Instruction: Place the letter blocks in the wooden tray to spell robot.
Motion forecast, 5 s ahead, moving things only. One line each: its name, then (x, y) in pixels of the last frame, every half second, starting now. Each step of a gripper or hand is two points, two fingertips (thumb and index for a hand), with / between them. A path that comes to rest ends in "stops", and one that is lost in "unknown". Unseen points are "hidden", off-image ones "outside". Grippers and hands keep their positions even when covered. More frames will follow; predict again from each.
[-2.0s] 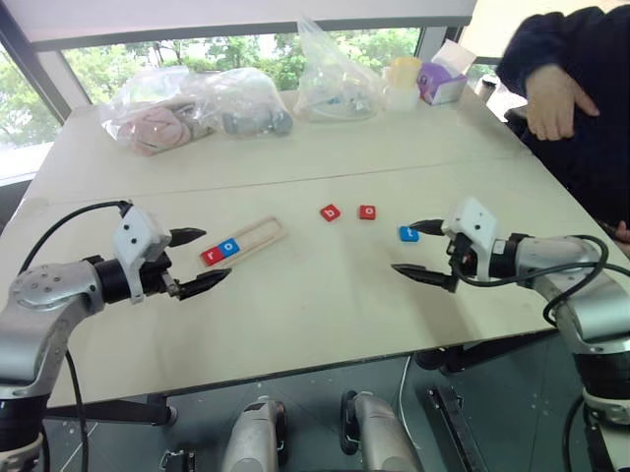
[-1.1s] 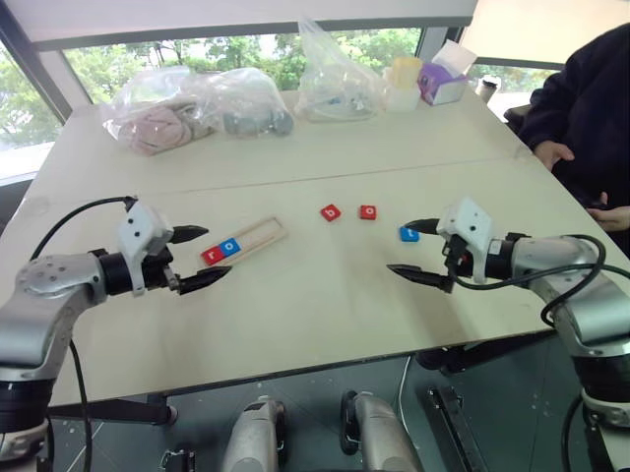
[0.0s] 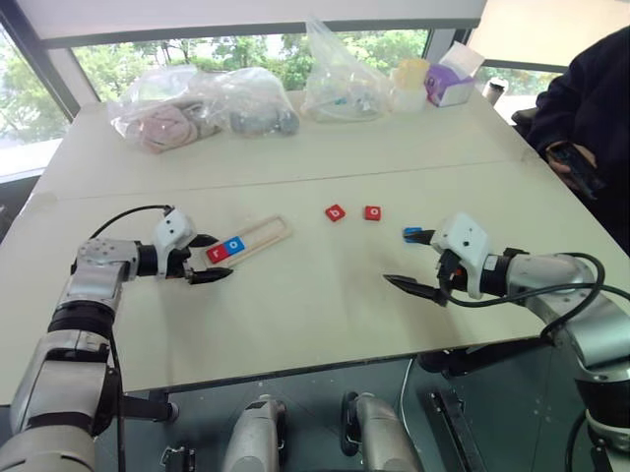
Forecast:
wooden tray: (247, 243) (248, 244) (278, 260) (312, 274) (329, 276) (326, 277) (319, 279) stops
red r block: (218, 254) (219, 254) (244, 266) (276, 277) (293, 278) (291, 279) (284, 284) stops
blue o block: (234, 246) (235, 246) (266, 259) (301, 272) (318, 275) (314, 276) (307, 277) stops
red b block: (336, 212) (336, 213) (338, 214) (340, 214) (343, 214) (340, 214) (331, 213) (327, 213) (326, 213) (329, 214) (348, 219)
smartphone: (578, 170) (578, 170) (582, 173) (586, 175) (591, 178) (585, 175) (572, 169) (564, 167) (565, 167) (567, 168) (576, 169)
left gripper: (219, 240)/(234, 270) (220, 240)/(235, 270) (248, 252)/(258, 284) (280, 263)/(287, 296) (297, 263)/(303, 297) (291, 260)/(299, 298) (268, 254)/(281, 295) (259, 261)/(277, 306) (243, 258)/(264, 298) (233, 254)/(256, 292) (226, 251)/(251, 287)
right gripper: (404, 236)/(383, 275) (404, 236)/(383, 275) (402, 235)/(382, 275) (402, 235)/(382, 275) (402, 233)/(380, 274) (394, 226)/(370, 264) (374, 197)/(339, 221) (355, 198)/(320, 223) (339, 193)/(310, 213) (335, 198)/(316, 215) (351, 206)/(338, 221)
hand on the left: (596, 165)/(577, 180) (595, 166)/(577, 181) (598, 169)/(580, 183) (602, 171)/(583, 185) (608, 174)/(588, 187) (602, 172)/(583, 185) (589, 165)/(571, 179) (582, 162)/(564, 177) (582, 162)/(564, 177) (584, 163)/(566, 178) (592, 166)/(574, 179)

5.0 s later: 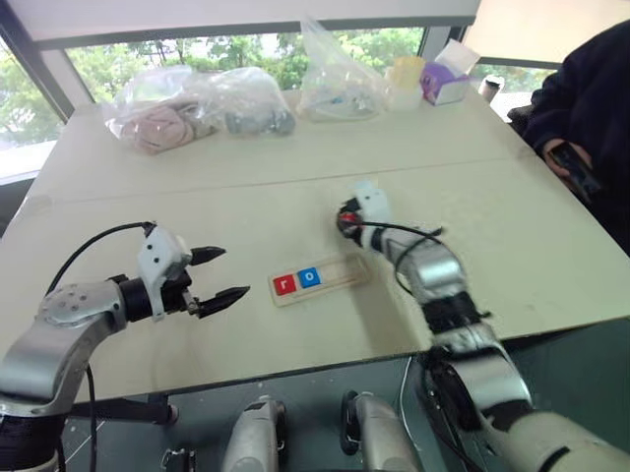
red b block: (348, 219) (399, 261) (393, 262) (395, 264) (396, 264) (376, 263) (353, 262) (330, 261) (325, 267) (323, 271) (322, 271)
smartphone: (576, 169) (563, 163) (566, 164) (571, 166) (572, 166) (569, 167) stops
left gripper: (226, 251)/(251, 287) (246, 250)/(266, 288) (245, 253)/(265, 290) (243, 259)/(264, 296) (244, 260)/(265, 298) (241, 260)/(263, 298) (239, 260)/(262, 299) stops
right gripper: (351, 206)/(338, 221) (402, 249)/(385, 263) (397, 250)/(381, 262) (401, 240)/(380, 275) (392, 245)/(387, 284) (372, 249)/(370, 282) (351, 250)/(351, 276) (330, 251)/(333, 270) (325, 257)/(329, 277) (322, 259)/(326, 282) (319, 249)/(328, 285)
hand on the left: (592, 166)/(574, 179) (580, 158)/(561, 173) (583, 159)/(564, 174) (588, 162)/(569, 176) (589, 163)/(570, 176) (586, 163)/(567, 176) stops

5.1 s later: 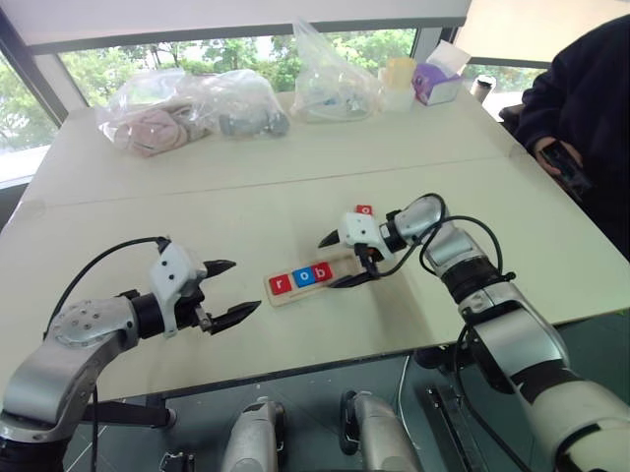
red o block: (364, 211) hidden (364, 211) (360, 210) (359, 209) (388, 214) (391, 246) (395, 261) (401, 263) (401, 263) (394, 261)
smartphone: (566, 168) (566, 168) (566, 168) (560, 165) (554, 163) (559, 163) (559, 162) (563, 162) (569, 165) stops
left gripper: (236, 264)/(262, 301) (240, 261)/(265, 298) (245, 259)/(269, 297) (248, 262)/(272, 300) (248, 262)/(272, 300) (256, 265)/(280, 304) (259, 266)/(281, 304) (260, 265)/(282, 304) (259, 261)/(281, 299) (256, 260)/(279, 298) (253, 261)/(276, 299)
right gripper: (318, 247)/(328, 286) (346, 203)/(334, 234) (374, 191)/(335, 199) (377, 205)/(341, 215) (368, 206)/(346, 213) (397, 212)/(378, 222) (401, 239)/(377, 252) (405, 249)/(374, 266) (396, 240)/(388, 282) (396, 237)/(398, 276) (390, 249)/(394, 272)
hand on the left: (583, 163)/(564, 177) (584, 163)/(565, 177) (584, 163)/(565, 177) (577, 161)/(558, 175) (570, 159)/(551, 172) (575, 159)/(556, 173) (575, 158)/(556, 171) (579, 157)/(560, 170) (585, 161)/(566, 174) stops

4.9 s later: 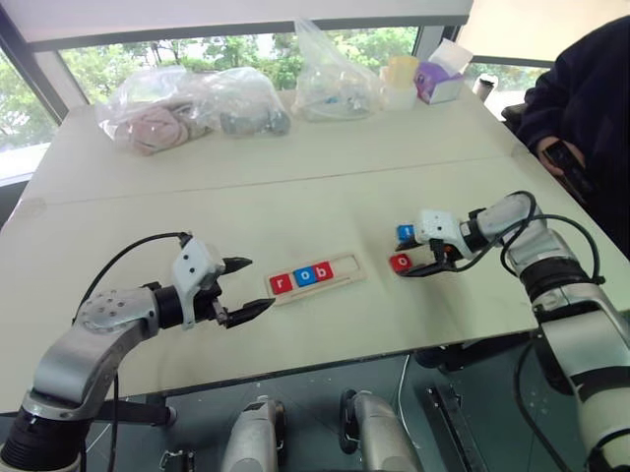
red o block: (400, 263) (373, 254) (348, 261) (343, 262) stops
right gripper: (395, 250)/(399, 274) (372, 244)/(375, 263) (346, 252)/(350, 271) (341, 253)/(345, 272) (333, 248)/(344, 283) (340, 233)/(350, 272) (342, 231)/(349, 271) (340, 228)/(347, 268) (344, 220)/(346, 258) (348, 216)/(346, 256) (340, 220)/(342, 261)

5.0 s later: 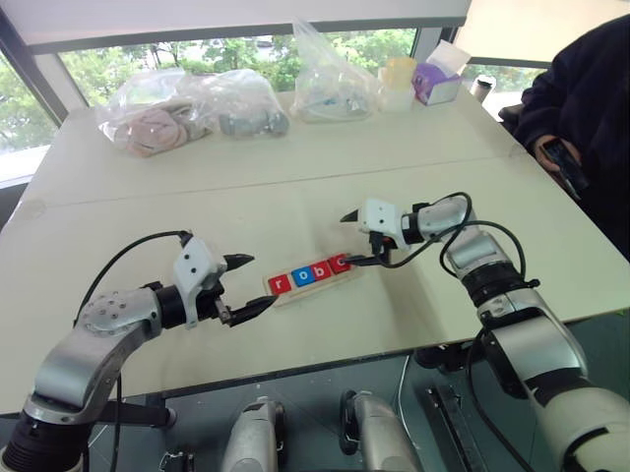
red b block: (321, 270) (320, 270) (311, 273) stops
red o block: (340, 263) (338, 263) (328, 267) stops
blue t block: hidden hidden hidden hidden (407, 232) (401, 239) (396, 250) (390, 261) (392, 262) (392, 262) (389, 256)
smartphone: (565, 165) (563, 165) (564, 164) (573, 159) (585, 153) (596, 158) (605, 173) (614, 185) (609, 189) (608, 193) (604, 194)
right gripper: (340, 220)/(342, 261) (349, 220)/(348, 260) (339, 228)/(338, 266) (375, 222)/(359, 248) (422, 215)/(387, 224) (423, 230)/(391, 236) (411, 244)/(386, 249) (408, 252)/(375, 260) (399, 235)/(381, 269) (393, 243)/(385, 279) (390, 247)/(386, 265)
hand on the left: (582, 162)/(563, 173) (580, 162)/(562, 174) (581, 161)/(564, 181) (590, 157)/(575, 178) (600, 152)/(588, 172) (605, 157)/(593, 177) (607, 172)/(594, 191) (591, 175)/(570, 187) outside outside outside
hand on the right: outside outside outside outside outside outside outside (626, 196)/(609, 187) (622, 199)/(605, 191) (620, 203)/(603, 195) (618, 204)/(600, 197)

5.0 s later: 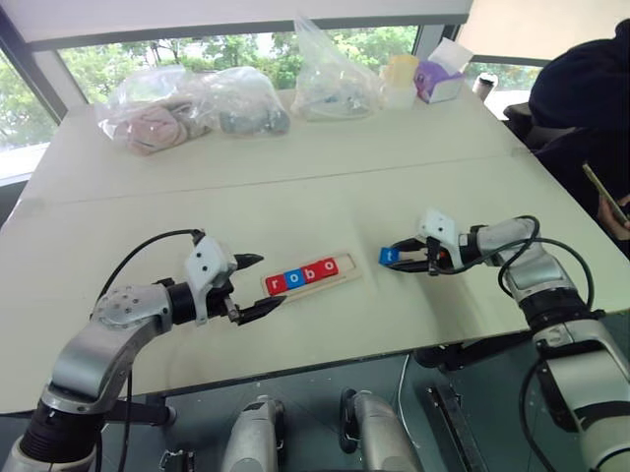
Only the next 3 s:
blue t block: (389, 256) (348, 264) (346, 264) (344, 264) stops
right gripper: (390, 247)/(386, 265) (348, 253)/(352, 274) (344, 254)/(349, 275) (340, 252)/(347, 275) (338, 239)/(347, 275) (338, 232)/(347, 272) (340, 231)/(348, 270)

